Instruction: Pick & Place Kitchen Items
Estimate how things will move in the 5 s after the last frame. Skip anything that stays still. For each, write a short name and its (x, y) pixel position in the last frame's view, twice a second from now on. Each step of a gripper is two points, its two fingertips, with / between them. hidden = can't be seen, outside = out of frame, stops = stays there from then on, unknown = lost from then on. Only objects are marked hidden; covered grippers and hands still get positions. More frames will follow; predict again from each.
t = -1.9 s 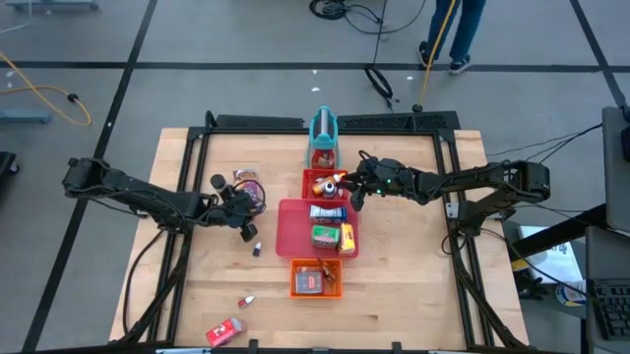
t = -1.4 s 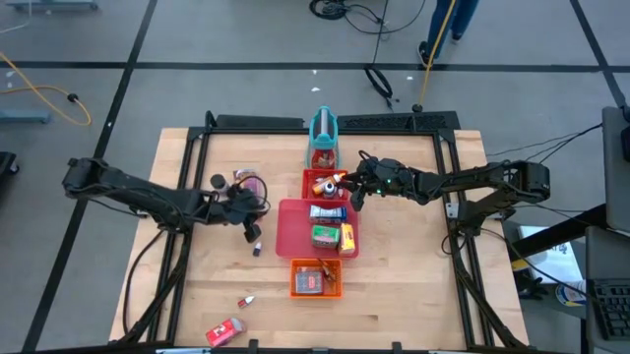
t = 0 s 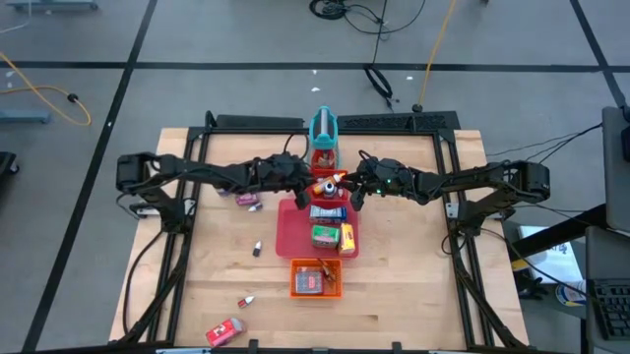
robot's left gripper: (315, 177)/(316, 179) (312, 172)/(317, 180) (301, 189)/(305, 200) (267, 179)/(273, 190) (226, 174)/(235, 183) (208, 170)/(218, 176) (206, 175)/(221, 183) (208, 176)/(226, 184) stops

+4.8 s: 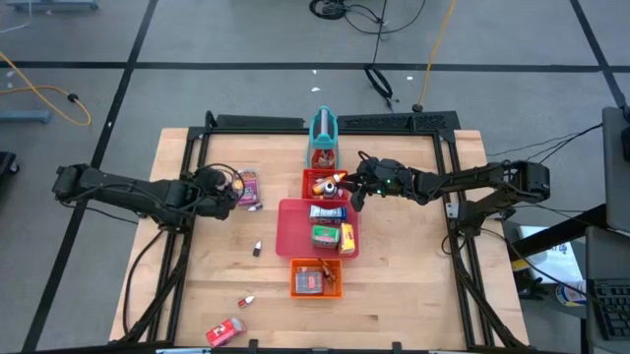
purple bottle with dark cap: (222, 186) (222, 186) (222, 186) (223, 186) (223, 185) (232, 181) (254, 209) (275, 238) (291, 256) (301, 261) (301, 260)
robot's left gripper: (213, 176)/(230, 184) (213, 173)/(230, 181) (210, 173)/(228, 180) (213, 176)/(231, 183) (217, 177)/(227, 182) (227, 182)/(236, 187) (250, 195)/(256, 203) (279, 233)/(282, 245) (295, 251)/(295, 264) (302, 251)/(303, 264) (303, 249)/(304, 262)

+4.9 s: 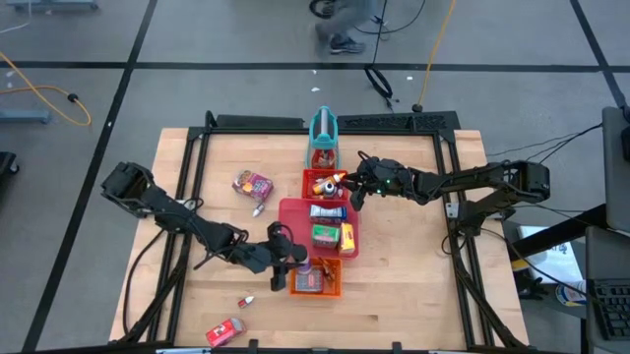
purple bottle with dark cap: (301, 261) (302, 260) (305, 266) (308, 271) (309, 271) (310, 272) (314, 273) (318, 275) (326, 279) (333, 282) (333, 287)
robot's left gripper: (303, 249)/(304, 262) (302, 249)/(304, 263) (305, 253)/(305, 270) (310, 261)/(308, 280) (311, 261)/(308, 279) (311, 262)/(309, 281) (317, 269)/(315, 281) (322, 271)/(319, 284) (333, 279)/(330, 292) (336, 279)/(334, 293) (334, 275)/(329, 296)

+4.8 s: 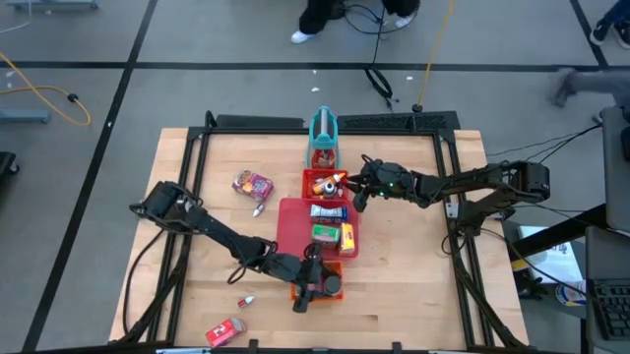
small grey bottle with white cap: (259, 209) (259, 209) (259, 209) (259, 209) (259, 209) (259, 209) (259, 209) (260, 212) (267, 200) (293, 184) (307, 182)
robot's left gripper: (336, 279)/(332, 297) (327, 262)/(324, 284) (279, 220)/(285, 237) (255, 207)/(265, 222) (251, 208)/(261, 220) (251, 209)/(261, 218) (255, 212)/(256, 213) (260, 217)/(260, 218) (267, 199)/(268, 200) (291, 187)/(292, 188) (303, 184)/(303, 185)

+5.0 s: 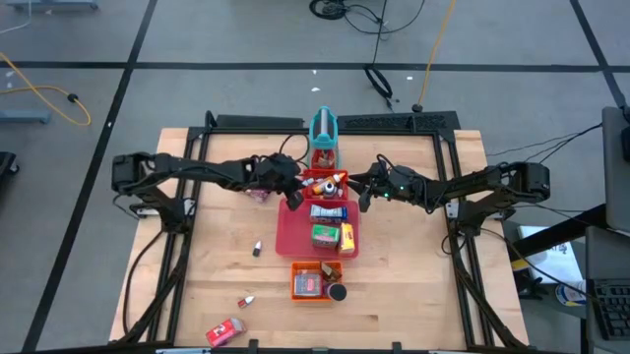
robot's left gripper: (303, 184)/(303, 185) (306, 182)/(309, 187) (299, 188)/(302, 195) (286, 195)/(289, 203) (267, 216)/(269, 225) (254, 232)/(257, 239) (253, 247)/(257, 252) (254, 247)/(258, 252) (253, 245)/(257, 249) (254, 246)/(255, 247) (255, 234)/(256, 235)
robot's right gripper: (345, 181)/(348, 176) (345, 181)/(348, 177) (349, 185)/(351, 180) (363, 206)/(364, 200) (368, 219)/(368, 216) (373, 222)/(373, 219) stops

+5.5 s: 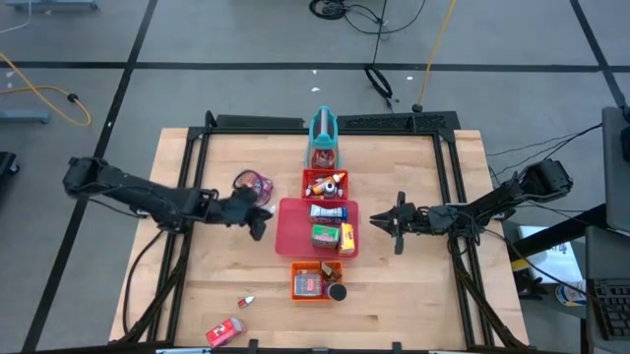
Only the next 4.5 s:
small dark bottle with white cap: (270, 212) (285, 202) (300, 192) (315, 182) stops
robot's left gripper: (270, 213)/(271, 215) (289, 191)/(290, 193) (304, 184)/(305, 185) (315, 182)/(316, 184) (313, 175)/(316, 181) (298, 180)/(301, 189) (264, 180)/(268, 190) (250, 187)/(252, 198) stops

